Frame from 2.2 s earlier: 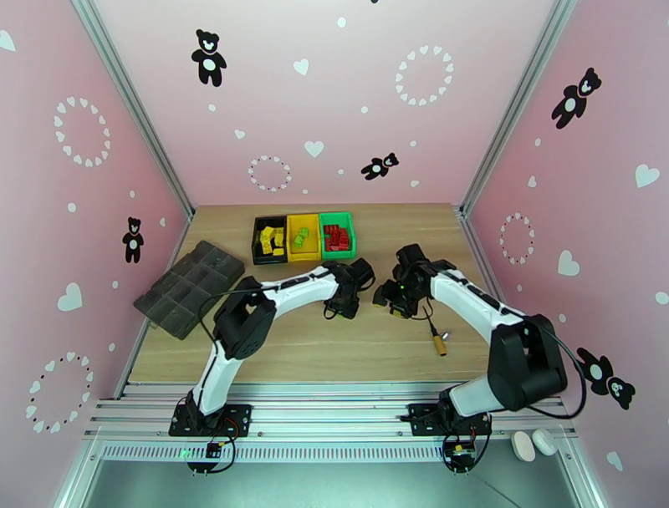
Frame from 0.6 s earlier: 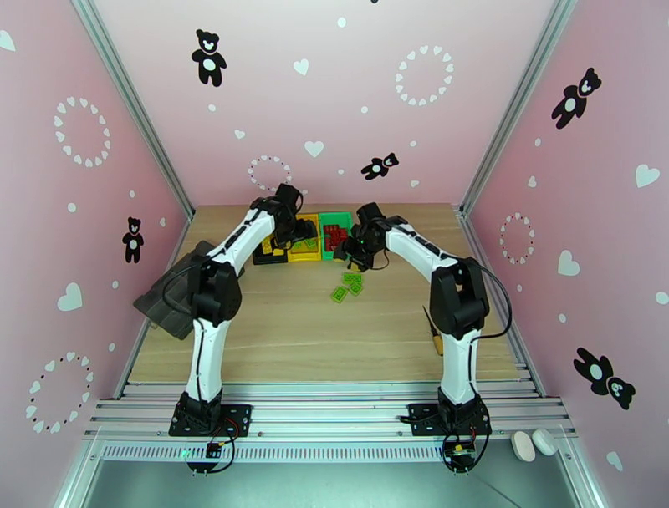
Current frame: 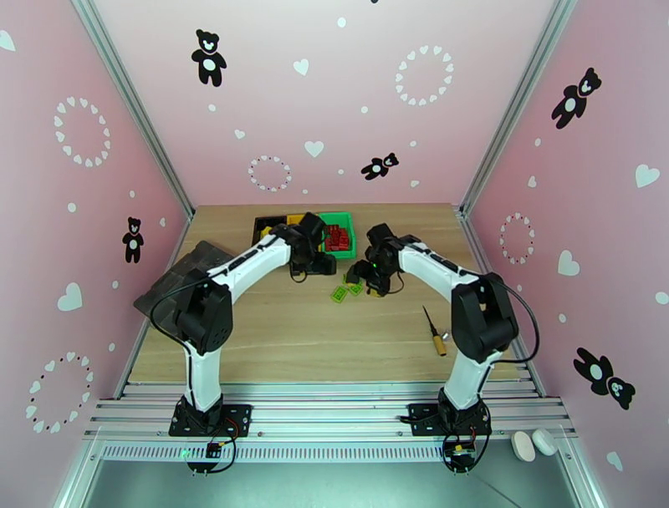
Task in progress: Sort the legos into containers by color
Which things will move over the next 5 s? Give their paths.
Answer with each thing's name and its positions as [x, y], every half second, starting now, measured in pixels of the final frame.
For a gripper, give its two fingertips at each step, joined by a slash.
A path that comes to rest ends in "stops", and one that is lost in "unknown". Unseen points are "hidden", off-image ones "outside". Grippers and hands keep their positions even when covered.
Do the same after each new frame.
lime green lego brick: [339, 295] [339, 295] [339, 295] [338, 295] [330, 286] [314, 266] [305, 251] hidden hidden [300, 245] [300, 245]
left gripper: [310, 269]/[327, 272] [331, 294]/[348, 299] [331, 293]/[347, 298] [333, 293]/[345, 297] [324, 283]/[336, 287] [308, 261]/[321, 263] [298, 242]/[314, 243] [296, 243]/[313, 244] [314, 263]/[332, 265] [337, 282]/[354, 285] [347, 288]/[362, 291]
right gripper: [361, 285]/[373, 294] [379, 306]/[394, 315] [384, 310]/[398, 319] [382, 309]/[397, 317] [369, 296]/[383, 304] [350, 275]/[364, 283] [344, 262]/[358, 271] [349, 268]/[362, 277] [366, 289]/[380, 297] [383, 303]/[398, 311] [393, 311]/[407, 319]

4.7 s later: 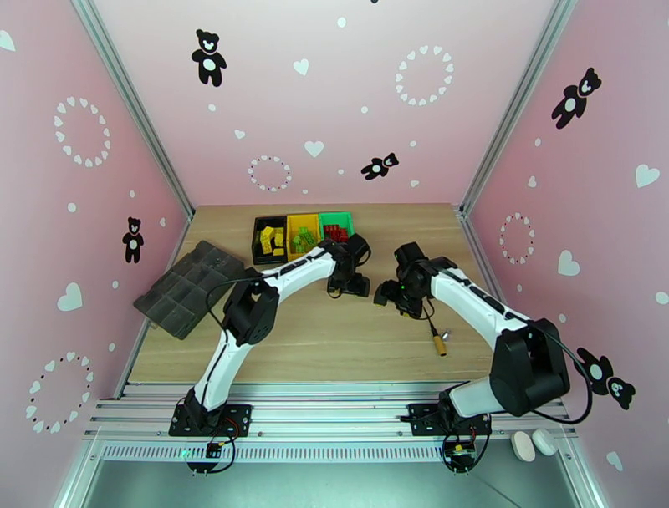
long lime green lego brick: hidden hidden hidden [352, 278] [352, 278] [352, 278] [352, 278] [352, 278] [352, 278] [348, 285] [344, 293]
left gripper: [345, 288]/[362, 292] [348, 287]/[363, 291] [345, 283]/[358, 286] [341, 279]/[353, 281] [315, 261]/[327, 262] [297, 233]/[313, 233] [291, 236]/[308, 234] [286, 255]/[302, 251] [280, 275]/[295, 269] [276, 279]/[291, 272] [271, 284]/[286, 278]
right gripper: [389, 307]/[403, 316] [395, 314]/[410, 321] [387, 305]/[402, 313] [379, 297]/[394, 306] [350, 276]/[364, 284] [334, 255]/[347, 264] [350, 259]/[363, 267] [352, 265]/[366, 270] [348, 269]/[363, 272] [342, 280]/[358, 281] [336, 294]/[353, 292]

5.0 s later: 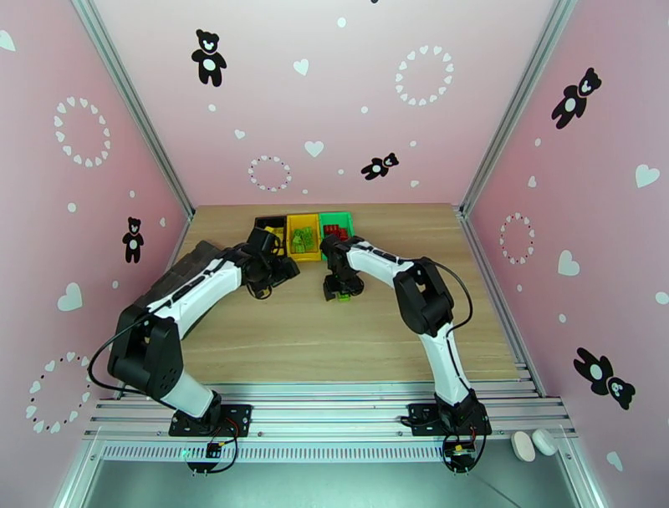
long lime green lego brick: [344, 293] [344, 293] [327, 267] [309, 242] stops
left gripper: [272, 283]/[286, 277] [265, 294]/[280, 286] [269, 280]/[282, 273] [273, 260]/[282, 252] [246, 258]/[258, 252] [218, 258]/[233, 253] [191, 263]/[207, 257] [193, 281]/[209, 275] [205, 290]/[221, 286] [208, 285]/[225, 280] [212, 279]/[228, 274]
right gripper: [336, 294]/[353, 292] [338, 293]/[350, 292] [322, 266]/[333, 267] [310, 235]/[321, 242] [342, 239]/[356, 244] [377, 246]/[393, 248] [412, 251]/[429, 252] [432, 267]/[448, 269] [432, 280]/[449, 282] [426, 282]/[442, 284] [419, 284]/[436, 286]

